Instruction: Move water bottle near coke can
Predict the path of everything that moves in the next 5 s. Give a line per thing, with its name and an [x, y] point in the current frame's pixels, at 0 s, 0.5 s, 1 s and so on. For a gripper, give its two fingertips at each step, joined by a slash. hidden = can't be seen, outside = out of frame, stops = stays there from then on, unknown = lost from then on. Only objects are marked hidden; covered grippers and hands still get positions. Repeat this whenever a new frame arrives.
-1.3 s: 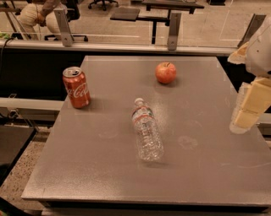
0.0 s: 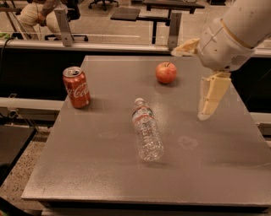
clear plastic water bottle: [147, 131] [147, 131] [147, 131] [147, 131] [147, 131] [144, 129] [141, 128] [127, 115] [111, 103] [100, 97] [100, 97]
robot gripper with yellow fingers: [171, 54]/[202, 119] [144, 66]/[193, 123] [126, 84]/[188, 128] [116, 102]/[185, 130] [111, 116]/[182, 129] [119, 118]/[168, 125] [126, 120]/[155, 121] [116, 106]/[141, 112] [105, 93]/[127, 102] [97, 86]/[117, 97] [96, 84]/[115, 97]

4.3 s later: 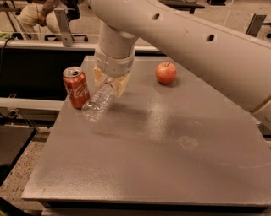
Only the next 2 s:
robot gripper with yellow fingers: [97, 86]/[117, 97] [96, 85]/[115, 97] [98, 85]/[116, 98] [96, 81]/[121, 100] [86, 71]/[135, 105]

